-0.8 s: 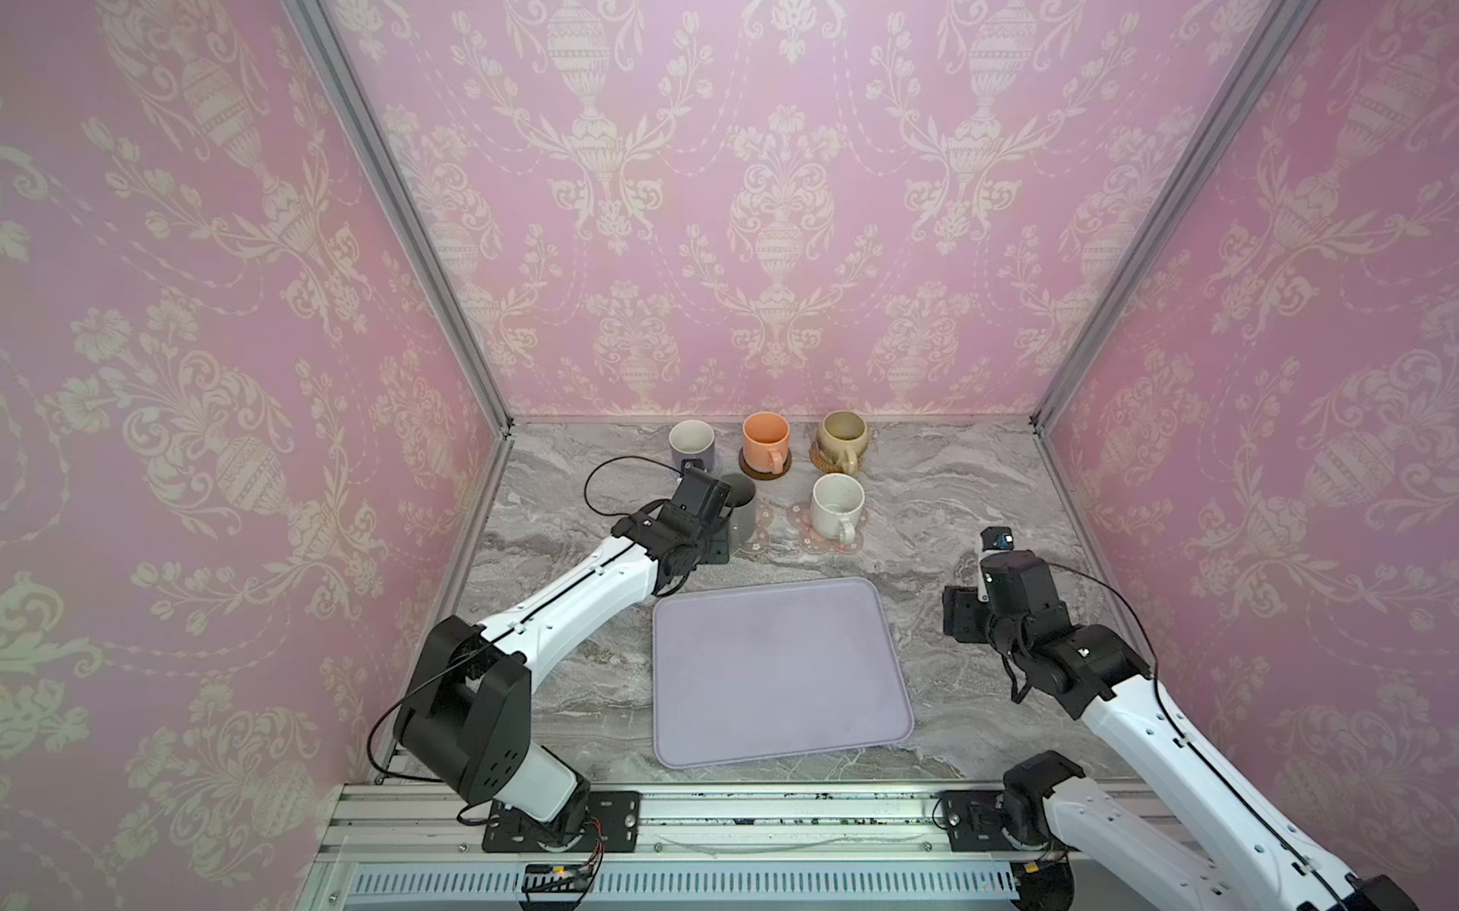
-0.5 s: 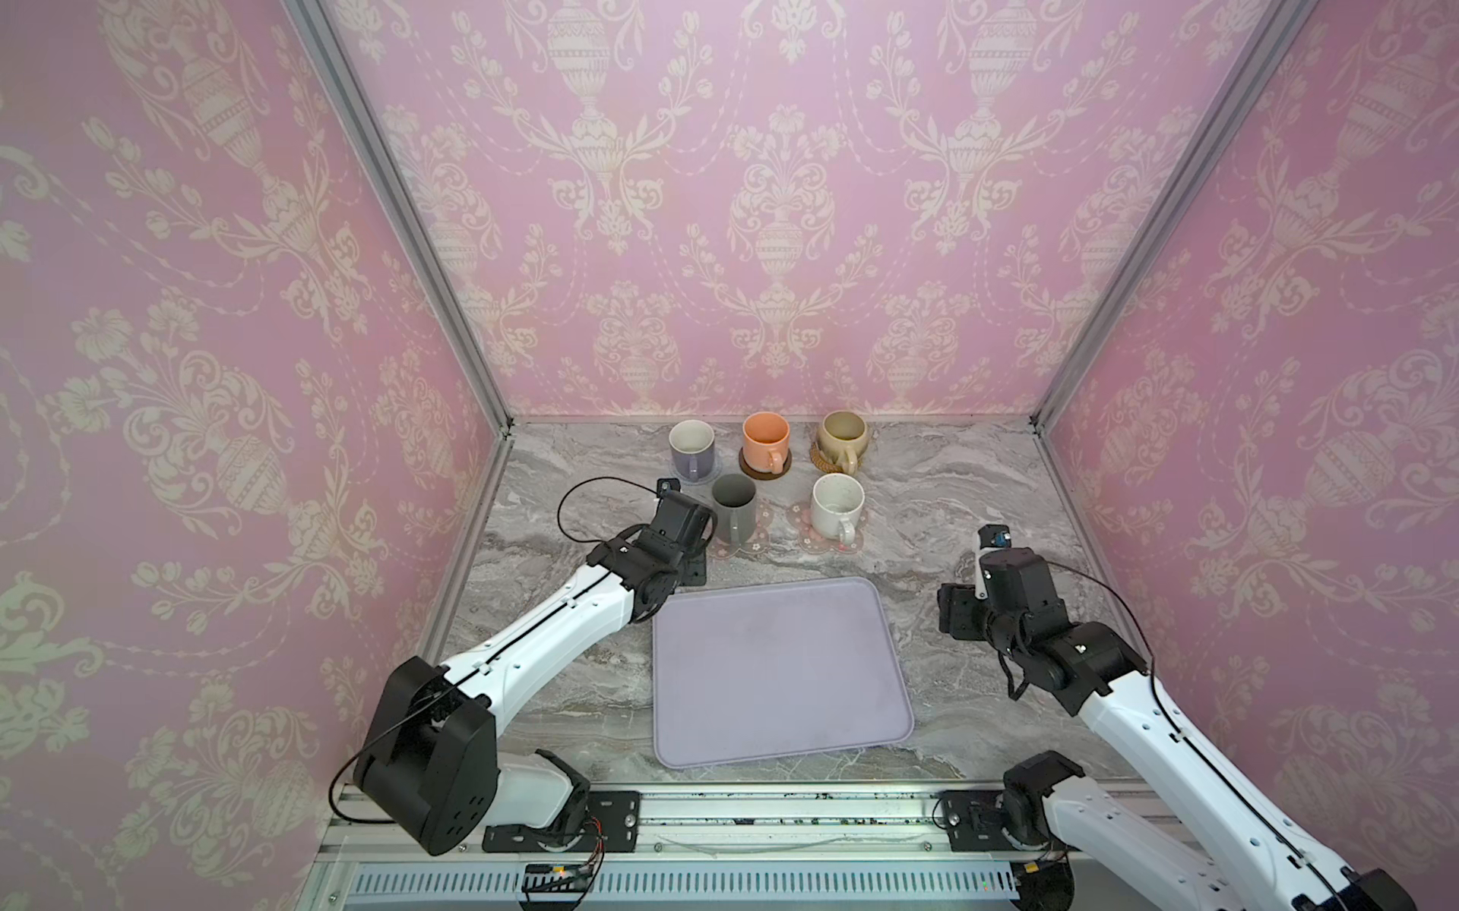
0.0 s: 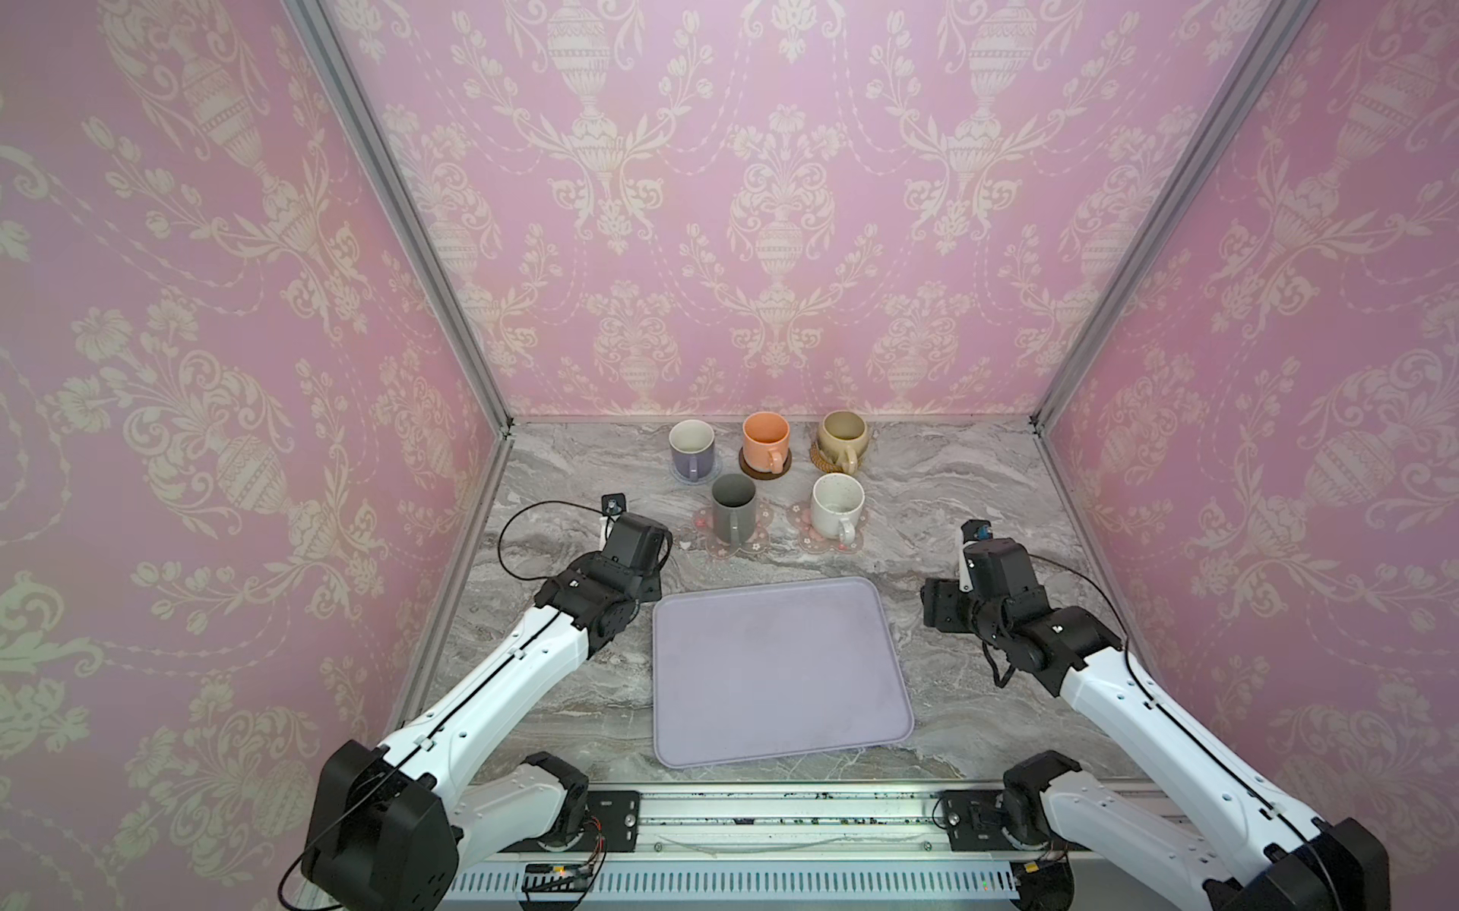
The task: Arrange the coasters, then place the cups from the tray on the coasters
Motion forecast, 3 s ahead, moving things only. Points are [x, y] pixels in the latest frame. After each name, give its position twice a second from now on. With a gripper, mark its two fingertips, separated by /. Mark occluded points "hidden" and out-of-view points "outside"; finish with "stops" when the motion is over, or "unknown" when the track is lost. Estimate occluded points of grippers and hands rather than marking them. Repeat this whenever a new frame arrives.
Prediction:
robot's left gripper: [614, 568]/[640, 565] [553, 591]/[592, 582] [527, 596]/[584, 576] [521, 578]/[576, 560] [527, 561]/[582, 545] [545, 548]/[600, 537] [550, 555]/[605, 545]
robot's right gripper: [923, 592]/[969, 593] [927, 575]/[975, 576] [948, 566]/[998, 574] [954, 550]/[1012, 562] [932, 541]/[985, 547] [918, 542]/[970, 540] [920, 544]/[972, 542]

